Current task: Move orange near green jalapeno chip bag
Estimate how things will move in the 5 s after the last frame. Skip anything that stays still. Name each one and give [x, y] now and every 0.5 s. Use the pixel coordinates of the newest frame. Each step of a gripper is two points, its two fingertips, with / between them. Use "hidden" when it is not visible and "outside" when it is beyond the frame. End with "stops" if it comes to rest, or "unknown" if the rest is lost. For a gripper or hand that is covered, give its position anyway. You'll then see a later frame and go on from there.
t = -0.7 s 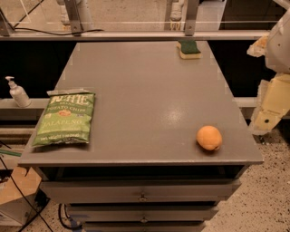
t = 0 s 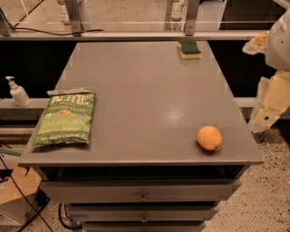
orange: [209, 138] [209, 138] [209, 138] [209, 138] [209, 137] [209, 137] [208, 135] [209, 125] [219, 110] [217, 104] [182, 106]
robot gripper: [253, 130]/[244, 49] [241, 139]/[233, 63] [230, 149]/[222, 76] [219, 155]/[214, 90] [212, 152]/[209, 102] [205, 150]/[204, 115] [201, 146]/[201, 122] [201, 137]/[201, 116] [210, 123]/[211, 101] [208, 119]/[209, 94] [174, 120]/[174, 97]

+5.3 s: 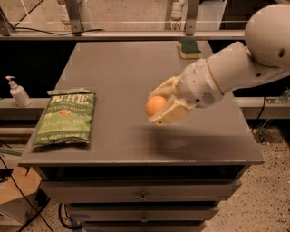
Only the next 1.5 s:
orange: [158, 107] [128, 112] [105, 116] [94, 116]
robot gripper: [150, 121]/[150, 98] [121, 125]/[120, 103] [97, 128]/[97, 107] [86, 127]/[87, 107]

